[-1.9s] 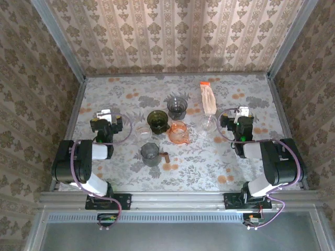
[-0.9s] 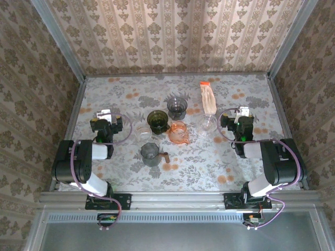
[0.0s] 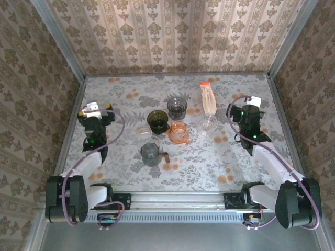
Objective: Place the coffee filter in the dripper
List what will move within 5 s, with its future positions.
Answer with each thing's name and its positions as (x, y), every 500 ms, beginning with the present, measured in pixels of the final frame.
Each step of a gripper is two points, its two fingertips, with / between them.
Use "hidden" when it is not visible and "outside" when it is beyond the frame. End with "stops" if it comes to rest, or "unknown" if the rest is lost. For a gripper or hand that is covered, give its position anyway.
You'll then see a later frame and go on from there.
grey glass carafe with wooden handle: (151, 155) (151, 155) (151, 155) (151, 155) (155, 156) (159, 159) (164, 160) (169, 162) (175, 163) stops
robot's left gripper: (85, 110)/(105, 105) (80, 113)/(93, 102) (101, 110)/(110, 102) (125, 134)/(136, 129) (125, 136)/(135, 130) (125, 137)/(136, 131) (129, 137)/(139, 131) stops
robot's right gripper: (234, 105)/(253, 110) (237, 108)/(254, 118) (186, 131)/(202, 127) (164, 161)/(175, 149) (160, 159)/(165, 152) (163, 163)/(164, 160) (180, 169)/(182, 166) (181, 174)/(190, 165) (178, 147)/(192, 139) (199, 130)/(213, 130) (205, 136)/(217, 136)

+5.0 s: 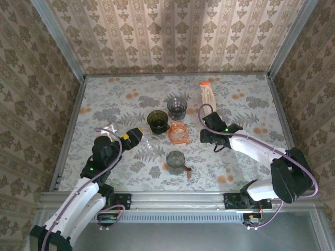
clear glass dripper: (207, 125) (207, 125) (207, 125) (194, 133) (182, 140) (174, 153) stops
robot's right gripper: (205, 136)/(217, 136) (208, 135)/(214, 135) (209, 134)/(211, 134) (204, 138)/(206, 137) (192, 152)/(194, 150) (186, 163)/(188, 161) (185, 163)/(187, 161) (184, 167)/(190, 161) (186, 159)/(199, 149) (203, 107)/(211, 106) (207, 93)/(211, 93)

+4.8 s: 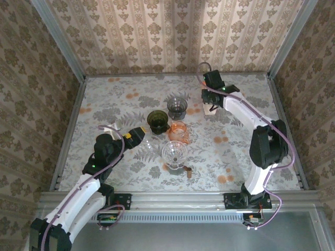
white paper coffee filter: (207, 98) (207, 98) (207, 98) (207, 98) (207, 98) (207, 97) (206, 96) (204, 109) (200, 134) (190, 156) (182, 158)
robot's right gripper: (207, 97)/(212, 97) (205, 89)/(208, 89) (205, 88)/(208, 88) (206, 89)/(208, 89) (206, 90)/(208, 90) (207, 88)/(207, 88) (210, 84)/(211, 84) (213, 93)/(214, 93) (207, 124)/(207, 124) (191, 144)/(191, 144) (180, 141)/(180, 141)

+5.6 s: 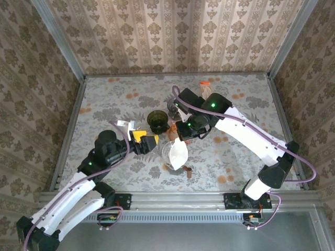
white paper coffee filter: (178, 154) (176, 152) (178, 152) (176, 151) (174, 149) (172, 149) (172, 150) stops
robot's left gripper: (146, 132)/(157, 137) (153, 136)/(163, 142) (158, 137)/(168, 146) (164, 143)/(172, 150) (163, 144)/(171, 150) (162, 143)/(170, 149) (161, 142)/(171, 148) (159, 141)/(168, 146) (157, 145)/(164, 149) stops
robot's right gripper: (181, 137)/(182, 137) (181, 136)/(182, 136) (180, 135)/(180, 135) (179, 135)/(180, 135) (177, 138)/(188, 135) (177, 143)/(185, 140) (181, 145)/(181, 145) (182, 146)/(182, 145) (183, 144)/(183, 144) (183, 146)/(183, 145) (178, 147)/(190, 141)

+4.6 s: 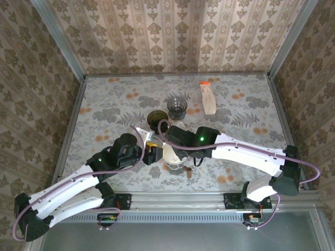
robot's right gripper: (182, 146)/(184, 145) (178, 148)/(190, 141) (177, 150)/(189, 144) (176, 154)/(188, 148) (176, 155)/(187, 149) (176, 155)/(187, 149) (175, 151)/(188, 145) (184, 147)/(195, 142) (182, 148)/(194, 142) (179, 147)/(191, 141) (174, 143)/(185, 138)

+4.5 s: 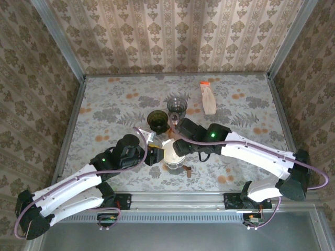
robot's right gripper: (178, 147)/(191, 141) (174, 143)/(185, 138) (174, 141)/(186, 136) (176, 146)/(188, 141) (175, 151)/(187, 145) (175, 152)/(186, 146) (174, 153)/(186, 147) (175, 150)/(188, 144) (182, 150)/(195, 144) (181, 146)/(195, 140) (183, 139)/(198, 134)

